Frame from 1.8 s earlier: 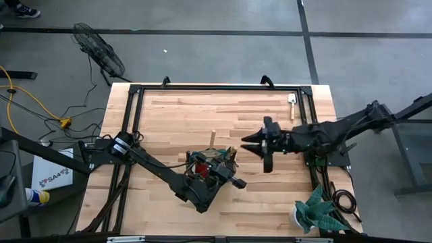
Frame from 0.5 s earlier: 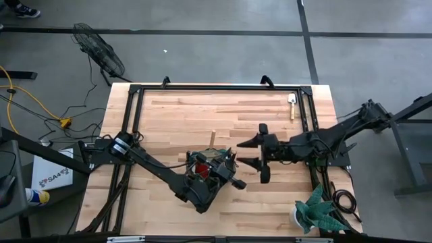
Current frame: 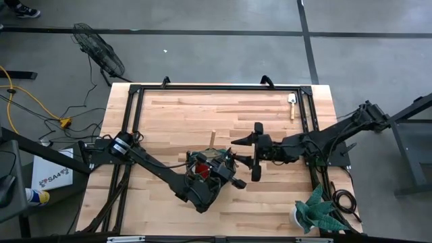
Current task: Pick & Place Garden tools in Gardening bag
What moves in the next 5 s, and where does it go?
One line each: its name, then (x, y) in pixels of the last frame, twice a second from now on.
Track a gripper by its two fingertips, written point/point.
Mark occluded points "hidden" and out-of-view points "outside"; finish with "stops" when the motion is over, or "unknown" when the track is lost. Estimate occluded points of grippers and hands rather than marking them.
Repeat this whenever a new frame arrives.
wooden-handled mini garden tool: (229, 155) (229, 154) (229, 153) (232, 152) (240, 159) (248, 171) (241, 178) (234, 184) (228, 187) (224, 183) (221, 182)
robot's left gripper: (233, 148)/(235, 150) (232, 148)/(235, 150) (232, 148)/(235, 150) (230, 148)/(238, 154) (220, 158)/(228, 166) (235, 164)/(239, 174) (226, 157)/(229, 167) (224, 166)/(226, 177) (215, 166)/(214, 175) (209, 162)/(207, 171) (209, 162)/(207, 171)
robot's right gripper: (230, 155)/(231, 143) (230, 151)/(231, 146) (231, 150)/(231, 147) (232, 149)/(232, 146) (246, 157)/(246, 154) (251, 169)/(250, 166) (252, 199)/(250, 196) (237, 199)/(235, 196) (233, 192)/(231, 190) (226, 186)/(224, 183) (223, 185)/(221, 183)

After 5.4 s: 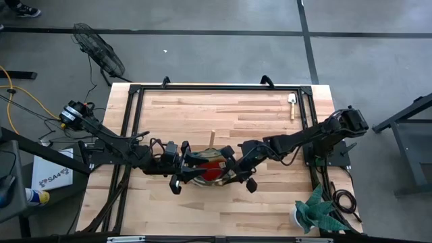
robot's left gripper: (209, 162)/(207, 171) (209, 161)/(208, 170) (208, 151)/(209, 159) (209, 127)/(208, 135) (203, 115)/(200, 122) (199, 116)/(195, 122) (198, 119)/(194, 125) (197, 120)/(193, 126) stops
robot's right gripper: (223, 185)/(219, 180) (227, 180)/(224, 173) (237, 147)/(237, 141) (252, 108)/(256, 107) (278, 100)/(283, 101) (289, 112)/(298, 114) (289, 112)/(299, 117) (288, 114)/(298, 119) (288, 114)/(298, 118) (285, 114)/(295, 116) (286, 116)/(290, 117)

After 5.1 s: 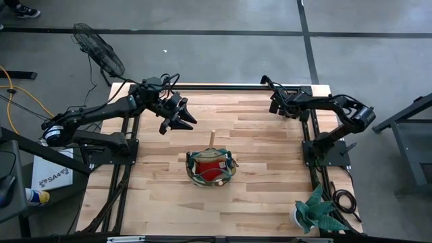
wooden-handled mini shovel: hidden (280, 109) (273, 112) (259, 109) (248, 103) (247, 88) (243, 95) (237, 100) (235, 103) stops
robot's left gripper: (196, 123)/(193, 128) (197, 121)/(194, 127) (200, 114)/(197, 120) (206, 105)/(206, 114) (223, 108)/(224, 117) (234, 104)/(235, 115) (234, 100)/(235, 109) (235, 104)/(235, 112) (238, 108)/(238, 114) (239, 105)/(239, 108) (239, 108)/(239, 110)
robot's right gripper: (286, 117)/(289, 118) (279, 124)/(281, 124) (271, 125)/(273, 125) (259, 119)/(260, 120) (248, 115)/(248, 116) (246, 104)/(245, 105) (241, 112)/(240, 113) (236, 113)/(235, 114) stops

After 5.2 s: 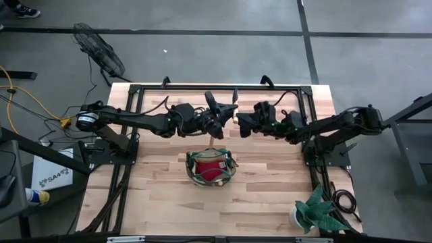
wooden-handled mini shovel: (236, 105) (236, 107) (230, 99) (224, 120) (223, 131) (224, 136) (226, 140) (225, 143) stops
robot's left gripper: (238, 107)/(239, 110) (238, 104)/(238, 106) (233, 98)/(234, 101) (230, 119)/(230, 123) (227, 136)/(226, 139) (227, 141)/(225, 144) (229, 144)/(228, 146) (229, 145)/(227, 148) stops
robot's right gripper: (236, 114)/(233, 116) (236, 120)/(233, 122) (235, 128)/(232, 130) (244, 127)/(241, 127) (253, 122)/(250, 119) (240, 133)/(235, 123) (233, 143)/(227, 133) (224, 145)/(220, 134) (221, 149)/(217, 138) (221, 155)/(219, 148) (220, 152)/(219, 149)

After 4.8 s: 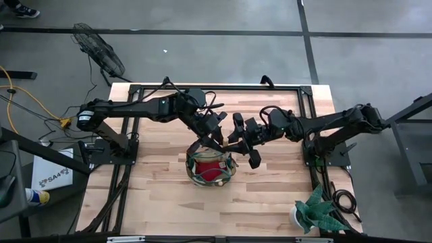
robot's left gripper: (228, 147)/(226, 149) (226, 143)/(222, 149) (212, 126)/(209, 136) (217, 123)/(216, 131) (219, 126)/(219, 135) (224, 132)/(222, 140) (223, 133)/(222, 141) (223, 133)/(222, 141) (222, 136)/(222, 139) stops
robot's right gripper: (220, 153)/(219, 149) (220, 151)/(219, 148) (219, 147)/(219, 145) (218, 139)/(218, 136) (218, 141)/(218, 138) (217, 141)/(217, 138) (217, 142)/(217, 139) (217, 141)/(217, 139) (217, 142)/(217, 139) (217, 142)/(217, 139) (220, 149)/(219, 140)

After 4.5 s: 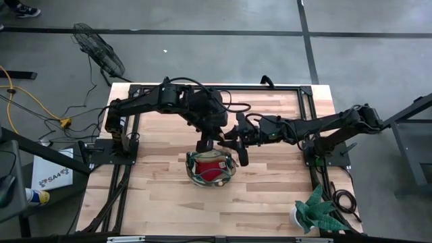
wooden-handled mini shovel: (223, 142) (223, 143) (216, 154) (207, 167) (196, 180) hidden hidden hidden hidden hidden hidden
robot's left gripper: (223, 137)/(222, 141) (222, 137)/(222, 141) (216, 140)/(216, 143) (208, 159)/(207, 162) (199, 177)/(198, 181) (196, 185)/(195, 189) (201, 186)/(199, 190) (203, 183)/(202, 186) (203, 181)/(202, 184) (207, 178)/(206, 181) (206, 176)/(205, 179)
robot's right gripper: (217, 142)/(217, 139) (220, 149)/(219, 140) (232, 154)/(231, 146) (237, 155)/(235, 147) (237, 156)/(236, 148) (239, 162)/(237, 154) stops

